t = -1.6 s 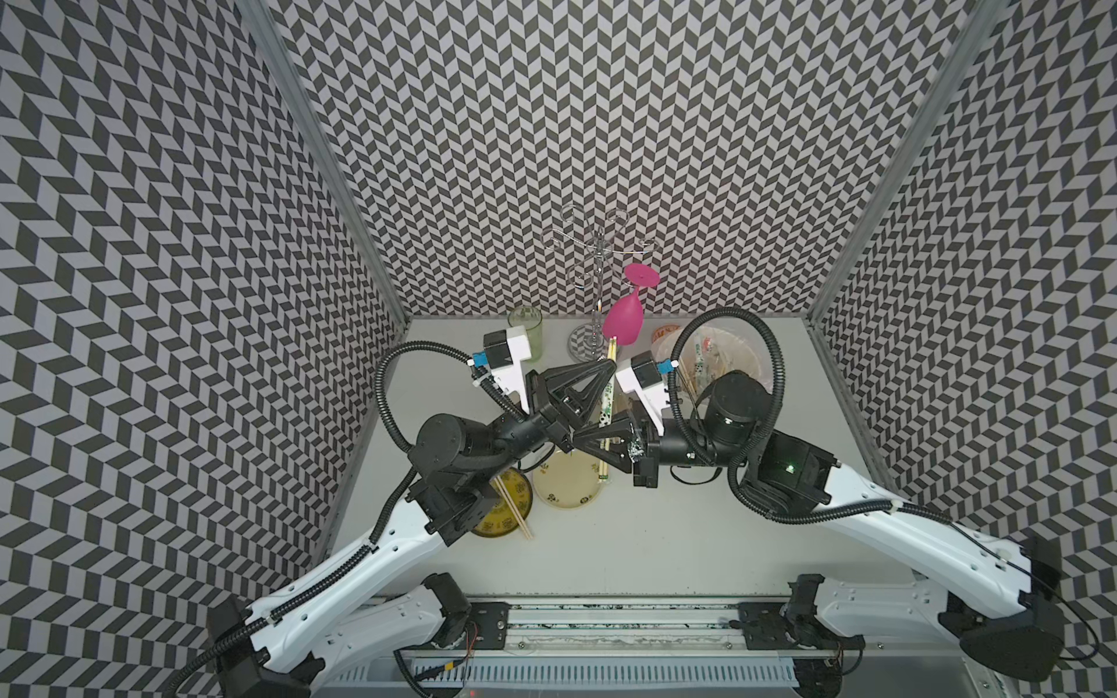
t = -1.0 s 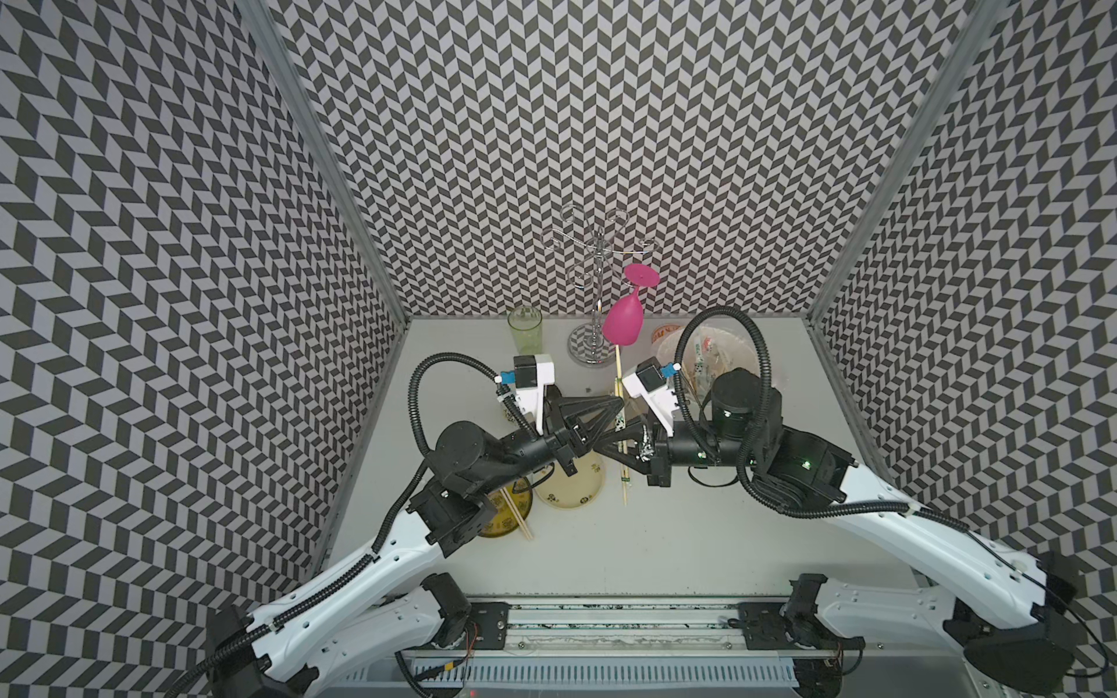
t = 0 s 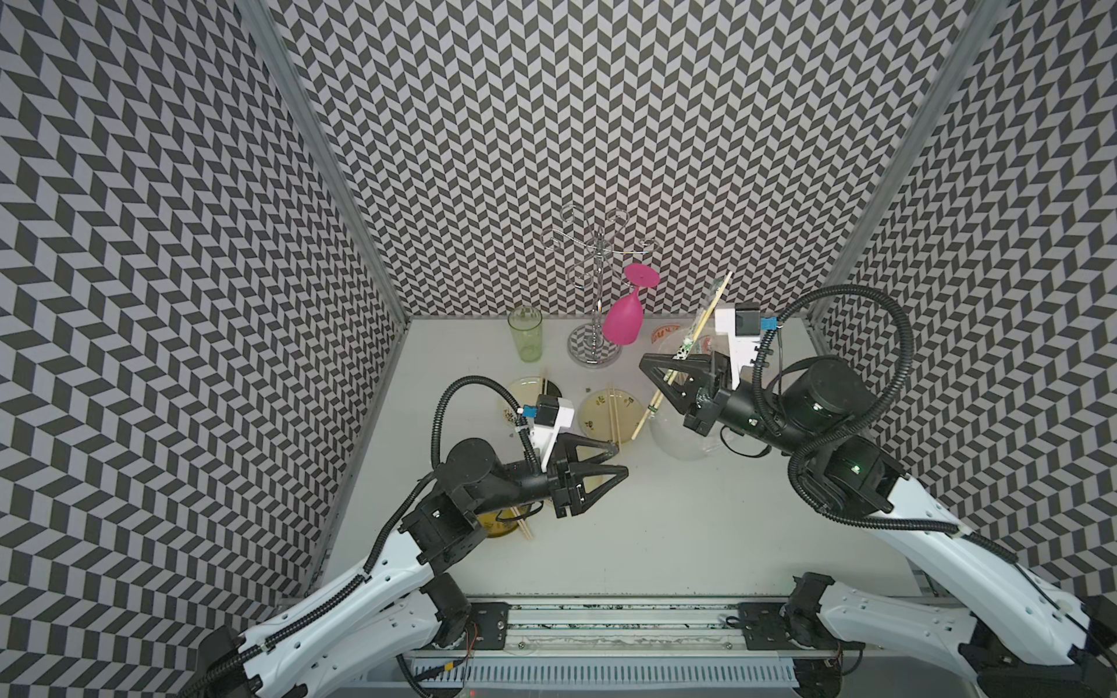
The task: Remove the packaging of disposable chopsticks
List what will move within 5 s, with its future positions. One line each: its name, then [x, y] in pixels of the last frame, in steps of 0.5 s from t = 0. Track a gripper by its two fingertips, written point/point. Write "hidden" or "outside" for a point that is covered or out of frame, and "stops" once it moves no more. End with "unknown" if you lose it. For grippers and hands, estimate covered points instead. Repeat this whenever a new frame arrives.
pair of wooden chopsticks: [682, 356] [668, 369] [653, 381] [644, 387] [639, 393] [636, 401] [632, 406] [631, 409] [631, 411] [633, 407] [636, 403]
clear wrapper with green print: [684, 352] [670, 366] [655, 379] [643, 392] [638, 412] [638, 430] [636, 436] stops
left gripper: [618, 447]/[628, 471] [630, 458]/[634, 470] [636, 460]/[636, 466] [627, 441]/[631, 455] [606, 400]/[620, 426] [605, 363]/[625, 385] [615, 356]/[631, 373] [616, 359]/[625, 373] [616, 369]/[618, 374] [617, 379]/[619, 385] [618, 390]/[619, 397]
right gripper: [640, 359]/[640, 366] [627, 373]/[627, 380] [613, 389]/[613, 396] [604, 403]/[604, 410] [605, 413]/[605, 420] [609, 421]/[609, 428] [606, 429]/[606, 436] [605, 433]/[605, 440] [604, 435]/[604, 442] [604, 431]/[604, 438] [604, 426]/[604, 433]

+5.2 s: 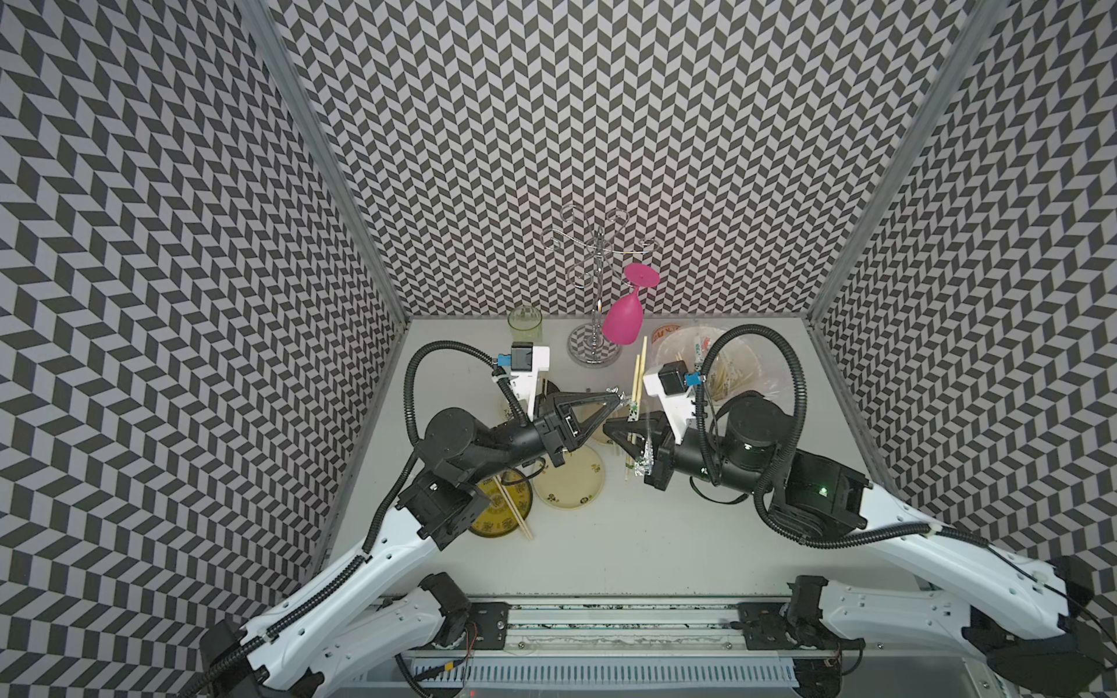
pair of wooden chopsticks: [637, 401] [640, 400] [636, 405] [626, 414] [621, 409] [610, 393] [599, 376] [581, 371] [546, 336] [539, 346] [543, 369]
clear wrapper with green print: [637, 438] [610, 474] [650, 520] [738, 554] [747, 551] [755, 554] [764, 556] stops
left gripper: [618, 394]/[620, 401] [593, 365]/[606, 396] [595, 354]/[612, 389] [621, 367]/[632, 385] [617, 366]/[626, 381] [606, 355]/[612, 367] [596, 344]/[598, 352] [572, 339]/[574, 346] [525, 304]/[529, 312] [520, 315]/[523, 322] [528, 339]/[532, 344]
right gripper: [604, 424]/[604, 431] [608, 422]/[608, 429] [605, 427]/[605, 434] [596, 437]/[596, 444] [596, 439]/[596, 446] [598, 443]/[597, 450] [600, 446]/[598, 453] [600, 437]/[599, 445] [605, 441]/[603, 450] [658, 402]/[660, 411] [702, 369]/[707, 377]

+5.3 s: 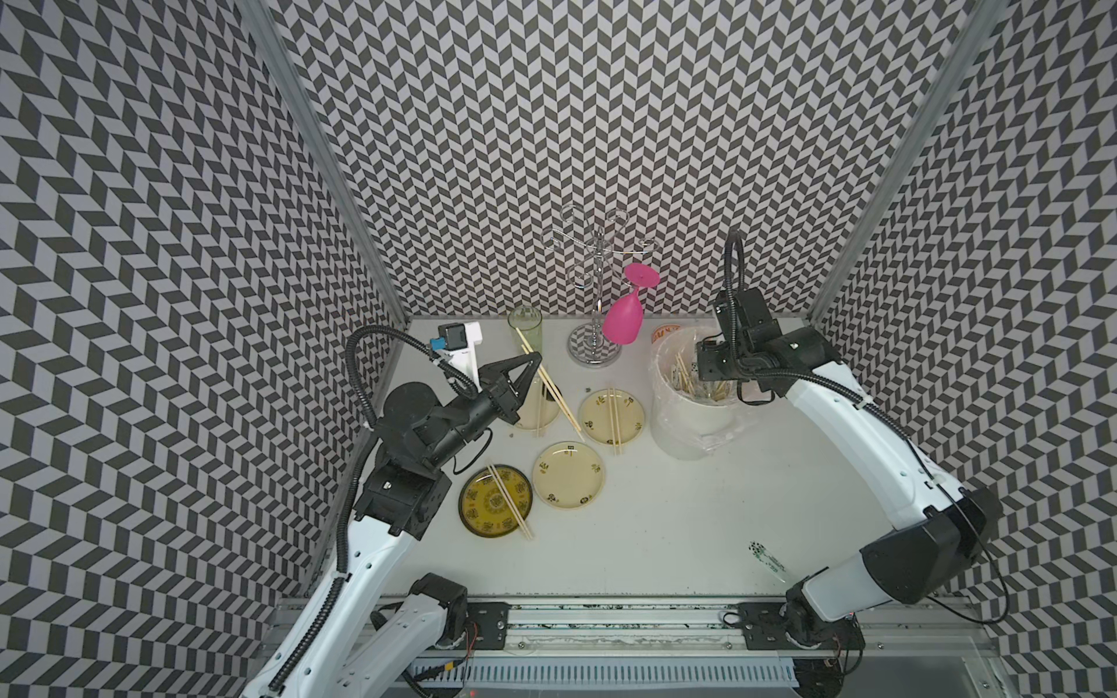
pair of wooden chopsticks: [552, 386] [571, 464] [573, 474] [573, 482] [575, 483] [579, 480] stops
left gripper: [538, 354]/[541, 359] [562, 421]/[564, 428] [565, 433]/[567, 440] [568, 441]/[569, 448] [570, 440]/[571, 448] [567, 426]/[572, 437] [560, 392]/[566, 408] [537, 354]/[536, 366] [532, 374]/[532, 381] [530, 376]/[531, 383] [529, 382]/[530, 388]
right gripper: [702, 370]/[707, 379] [702, 332]/[703, 342] [686, 344]/[690, 356] [675, 354]/[681, 365] [672, 358]/[679, 368] [672, 358]/[679, 368] [685, 366]/[691, 376] [728, 424]/[732, 434] [737, 516]/[745, 524] [747, 538]/[766, 558] [747, 552]/[768, 571]

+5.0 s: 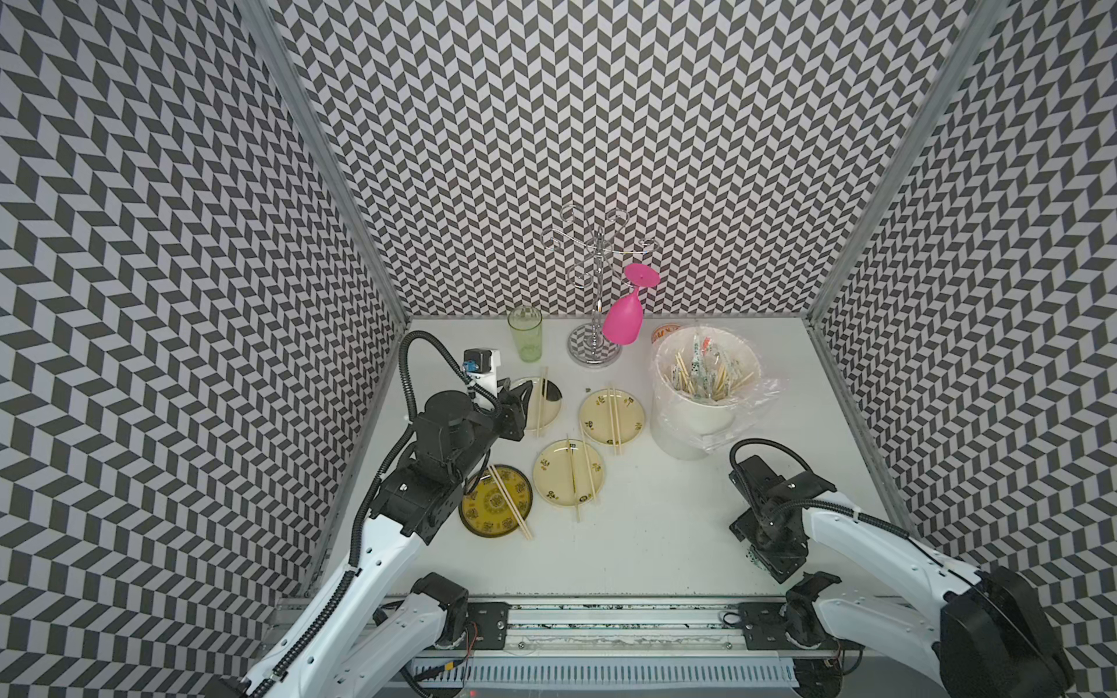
clear wrapper with green print: [766, 562] [761, 578] [757, 578] [754, 579] hidden hidden hidden hidden [707, 366] stops
left gripper: [529, 382]/[531, 387] [527, 382]/[529, 389] [527, 384]/[529, 391] [527, 385]/[529, 392] [527, 386]/[529, 393] [528, 386]/[530, 393] [532, 383]/[534, 390] [522, 370]/[524, 379] [469, 370]/[476, 377] [437, 396]/[460, 402] [442, 410]/[473, 411]
right gripper: [747, 551]/[768, 571] [751, 564]/[766, 578] [748, 566]/[760, 578] [745, 568]/[755, 579] [743, 573]/[751, 581] [751, 540]/[757, 548] [768, 464]/[774, 473] [701, 359]/[706, 367] [693, 327]/[698, 343] [775, 352]/[758, 380] [785, 399]/[765, 429]

